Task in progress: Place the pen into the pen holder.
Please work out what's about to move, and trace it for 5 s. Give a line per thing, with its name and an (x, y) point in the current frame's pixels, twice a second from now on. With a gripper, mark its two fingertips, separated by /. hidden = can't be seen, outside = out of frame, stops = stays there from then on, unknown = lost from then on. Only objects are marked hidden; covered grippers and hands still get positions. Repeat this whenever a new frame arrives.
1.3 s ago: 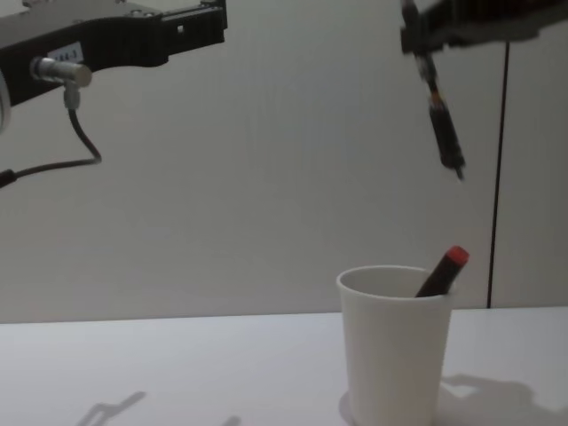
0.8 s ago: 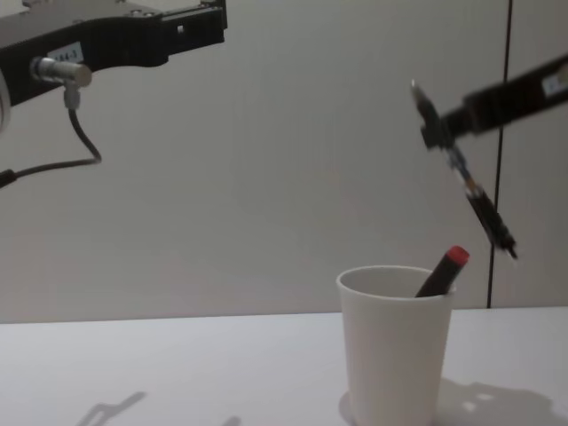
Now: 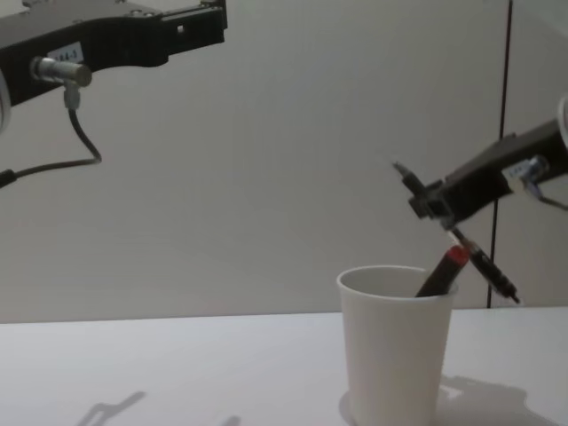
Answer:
black ballpoint pen: (456, 233) (440, 180) (406, 192) (369, 201) (352, 185) (342, 189) (332, 203) (351, 284) (363, 332) stops
white paper cup: (395, 346) (395, 346) (390, 348) (382, 348) stops
black marker with red end: (412, 326) (412, 326) (406, 327) (395, 329) (390, 329) (390, 329) (390, 329) (384, 328) stops
right gripper: (430, 204)/(416, 207) (417, 150)/(403, 153) (379, 160)/(365, 164) (343, 168)/(328, 172) (327, 151)/(312, 155) (318, 155)/(303, 158) (310, 169)/(295, 172) (290, 181)/(276, 183) (281, 170)/(268, 171) (304, 92)/(293, 94) (332, 17)/(320, 19)

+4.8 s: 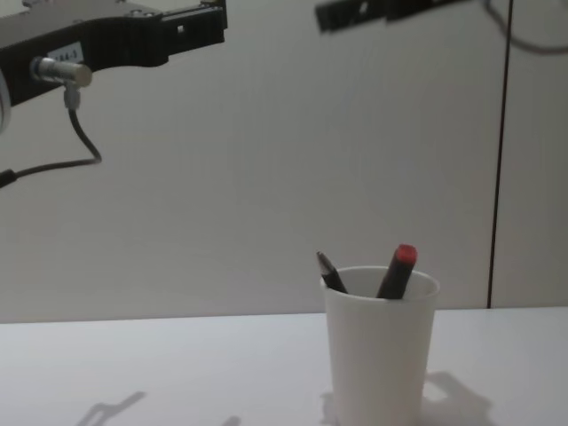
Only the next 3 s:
left gripper: (221, 23)/(118, 0) (221, 23)/(118, 0) (221, 23)/(118, 0) (221, 23)/(118, 0) (225, 31)/(122, 5) (254, 125)/(160, 96) (275, 193)/(187, 163)

